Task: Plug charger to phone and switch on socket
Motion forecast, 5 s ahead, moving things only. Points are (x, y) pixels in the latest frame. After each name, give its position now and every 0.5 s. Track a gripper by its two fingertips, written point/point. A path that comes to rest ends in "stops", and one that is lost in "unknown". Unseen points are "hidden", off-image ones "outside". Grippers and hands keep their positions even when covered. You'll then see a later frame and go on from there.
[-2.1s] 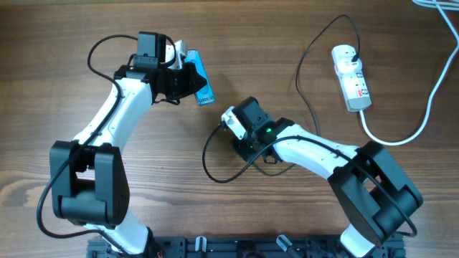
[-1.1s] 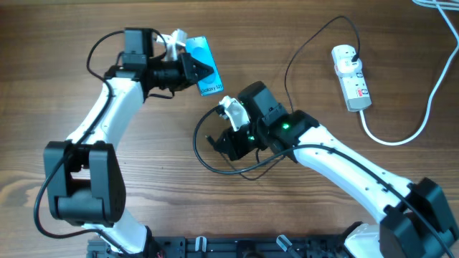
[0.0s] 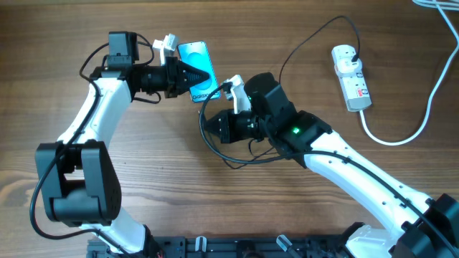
blue-screen Galaxy phone: (199, 72) (199, 73) (199, 73) (199, 73) (199, 73) (198, 72) (202, 72) (206, 75) (212, 78) stops
black charger cable plug: (204, 120) (210, 117) (208, 115) (209, 113) (210, 112) (209, 111) (211, 109) (215, 112) (218, 115) stops
robot's left gripper: (208, 77)/(208, 77) (207, 79)/(208, 79) (209, 79)/(209, 79) (209, 79)/(209, 79) (209, 79)/(209, 79) (208, 79)/(208, 78) (211, 79)/(211, 78) (220, 84)/(220, 84) stops
robot's right gripper: (206, 126)/(206, 126) (212, 119)/(212, 119) (210, 119)/(210, 119) (210, 118)/(210, 118) (211, 116)/(212, 116) (211, 114)/(211, 114) (211, 113)/(211, 113) (205, 103)/(230, 103) (206, 124)/(221, 121) (215, 126)/(215, 125) (215, 124)/(216, 124)

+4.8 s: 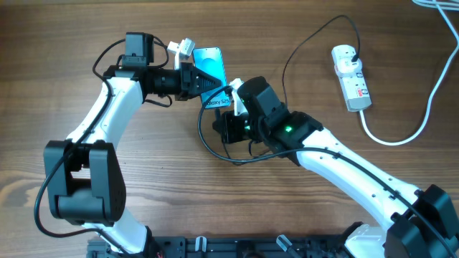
blue-screen Galaxy phone: (212, 78) (212, 78) (214, 76) (214, 76) (217, 78) (220, 81) (220, 82) (218, 79) (217, 76) (218, 79) (219, 84)
robot's left gripper: (220, 84)/(220, 84) (220, 84)/(220, 83) (223, 83)/(223, 83) (223, 83)/(223, 83) (224, 83)/(224, 83) (229, 89)/(229, 89) (229, 89)/(229, 89) (227, 86)/(227, 86) (226, 84)/(226, 84) (228, 88)/(229, 88) (220, 87)/(221, 87)
robot's right gripper: (215, 125)/(216, 125) (215, 124)/(215, 124) (216, 122)/(217, 122) (217, 122)/(217, 122) (211, 113)/(222, 112) (214, 130)/(240, 128) (214, 134)/(222, 132) (218, 127)/(218, 127) (218, 124)/(218, 124) (211, 116)/(238, 111) (240, 112)/(269, 113)

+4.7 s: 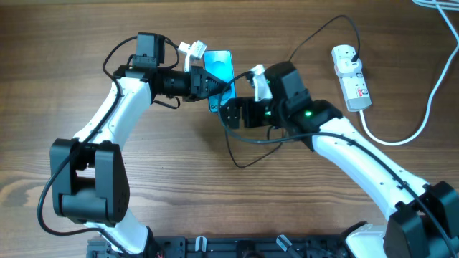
blue-screen Galaxy phone: (219, 81) (219, 86) (218, 91) (217, 95) (220, 97) (225, 97) stops
black charger cable plug: (224, 118) (223, 120) (223, 123) (222, 125) (224, 127) (228, 127) (233, 127) stops
robot's left gripper: (228, 88)/(229, 88) (209, 88)/(210, 88) (219, 95)/(220, 95) (219, 101)/(221, 100) (215, 100)/(220, 99) (214, 100)/(220, 99) (217, 99)/(217, 99) (195, 96)/(204, 93) (182, 98)/(211, 89) stops
robot's right gripper: (222, 112)/(250, 109) (252, 116)/(284, 119) (271, 113)/(305, 118) (271, 113)/(306, 117) (271, 113)/(306, 117) (271, 113)/(306, 117) (271, 113)/(306, 117) (271, 113)/(306, 117) (276, 122)/(276, 122) (331, 74)/(368, 88) (363, 79)/(401, 90)

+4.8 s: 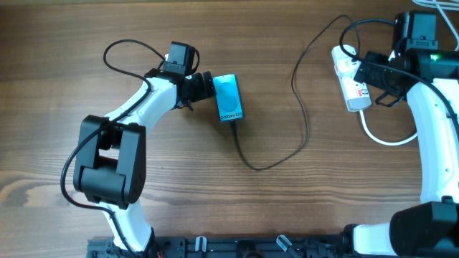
robot's right gripper: (365, 73)/(402, 87) (361, 93)/(394, 103) (365, 79)/(392, 96) (362, 73)/(387, 92) (367, 74)/(392, 93) (362, 73)/(387, 92) (362, 75)/(387, 94) (361, 74)/(386, 93) (360, 75)/(385, 93) (360, 74)/(385, 93) (354, 77)/(378, 95)

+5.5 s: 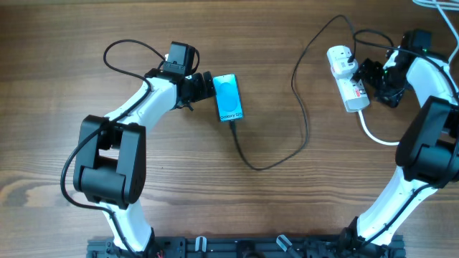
robot's right gripper: (353, 79)/(378, 97) (361, 72)/(388, 90) (356, 76)/(381, 94) (349, 88)/(376, 102) (347, 97)/(376, 100) (337, 98)/(365, 94) (340, 98)/(368, 94) (342, 98)/(365, 98) (338, 99)/(369, 102) (341, 79)/(372, 82) (338, 70)/(364, 70)

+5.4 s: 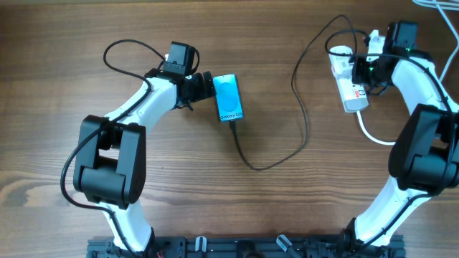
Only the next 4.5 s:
robot's right gripper: (355, 76)/(358, 76) (352, 78)/(356, 79) (350, 78)/(354, 79) (349, 61)/(349, 61) (345, 62)/(346, 62) (345, 64)/(346, 64) (353, 49)/(353, 49) (347, 65)/(347, 65) (347, 62)/(347, 62) (346, 67)/(346, 67)

